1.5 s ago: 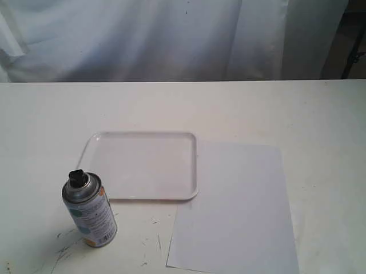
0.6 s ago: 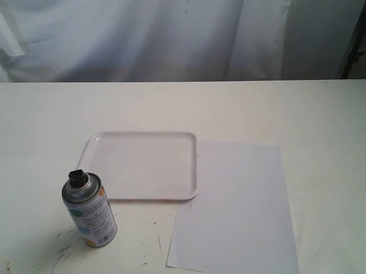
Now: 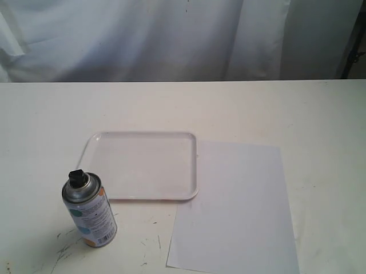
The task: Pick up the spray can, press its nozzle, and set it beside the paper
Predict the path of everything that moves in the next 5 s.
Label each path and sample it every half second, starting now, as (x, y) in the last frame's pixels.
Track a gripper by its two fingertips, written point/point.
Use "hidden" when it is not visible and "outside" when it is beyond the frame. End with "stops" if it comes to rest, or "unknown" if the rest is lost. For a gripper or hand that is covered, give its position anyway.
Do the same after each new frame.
robot's left gripper: outside outside outside (37, 179)/(37, 179) (30, 194)/(30, 194) (39, 196)/(39, 196) (35, 193)/(41, 197) (2, 178)/(51, 186) (30, 181)/(72, 216) (41, 186)/(79, 227) (72, 198)/(100, 241)

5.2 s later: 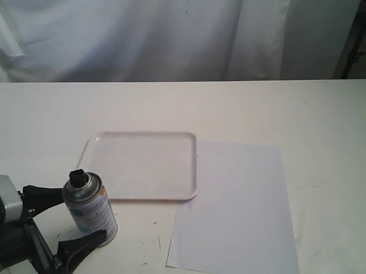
spray can with coloured dots: (91, 210) (92, 212) (92, 214) (93, 215) (93, 216) (92, 215) (89, 206) (77, 177) (65, 137) (65, 107) (108, 103)
robot's left gripper: (77, 192)/(104, 235) (93, 188)/(114, 231) (101, 201)/(116, 251) (102, 202)/(116, 254) (98, 176)/(118, 217) (100, 179)/(118, 218) (106, 190)/(116, 218) (92, 157)/(108, 180) (80, 117)/(97, 132) (76, 96)/(97, 105) (123, 94)/(145, 108)

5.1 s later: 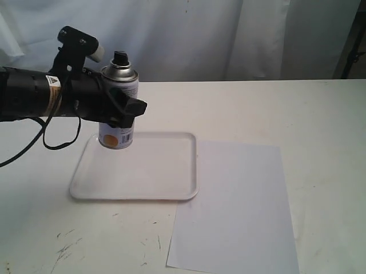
spray can with coloured dots: (118, 103) (122, 111) (154, 119) (168, 134) (171, 138) (176, 133) (182, 128) (188, 139) (194, 146) (194, 148) (198, 164)
robot's left gripper: (128, 96)/(150, 111) (132, 103)/(153, 118) (163, 108)/(183, 132) (175, 122)/(192, 150) (172, 121)/(188, 150) (177, 106)/(189, 137) (191, 107)/(199, 139) (193, 121)/(199, 152) (205, 132)/(212, 164) (200, 142)/(208, 174) (205, 155)/(207, 188)
robot's right gripper: outside outside outside outside outside outside outside (346, 120)/(346, 120) (338, 131)/(338, 131) stops

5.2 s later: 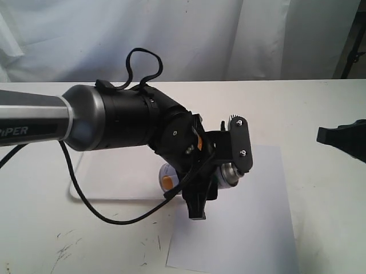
spray can with coloured dots: (202, 175) (207, 180) (210, 178) (207, 164) (202, 158) (204, 159) (205, 160) (203, 160) (199, 160) (194, 159) (181, 125)
robot's left gripper: (215, 166)/(215, 200) (222, 174)/(223, 209) (225, 173)/(224, 207) (223, 153)/(223, 186) (211, 153)/(212, 184) (208, 168)/(209, 198) (210, 161)/(212, 192) (213, 154)/(215, 184) (209, 154)/(211, 184) (207, 153)/(211, 183) (188, 113)/(205, 132)
robot's right gripper: (338, 131)/(338, 131) (340, 124)/(340, 124) (334, 111)/(334, 111) (330, 116)/(330, 116) (302, 132)/(302, 132) (271, 139)/(271, 139) (251, 148)/(251, 148) (245, 144)/(245, 144) (240, 145)/(240, 145) (246, 151)/(246, 151) (361, 82)/(361, 82)

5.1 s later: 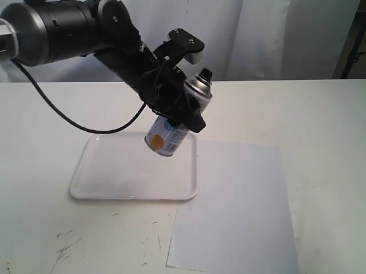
spray can with coloured dots: (178, 116) (172, 124) (172, 121) (161, 118) (131, 115) (148, 118) (153, 133) stops
robot's left gripper: (189, 110)/(206, 129) (182, 116)/(200, 137) (188, 107)/(209, 126) (167, 106)/(185, 126) (149, 110)/(162, 126) (162, 111)/(174, 124) (167, 127)/(178, 138) (167, 122)/(178, 134) (166, 118)/(182, 134) (141, 51)/(153, 60) (121, 48)/(126, 51)

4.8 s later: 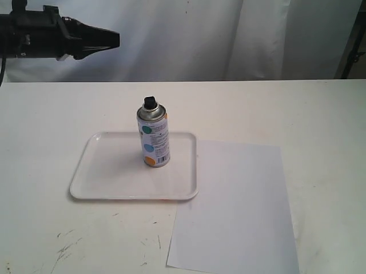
robot's left gripper: (123, 37)/(128, 39) (116, 60)/(121, 63) (97, 75)/(97, 76) (25, 61)/(25, 61) outside outside outside outside outside outside outside

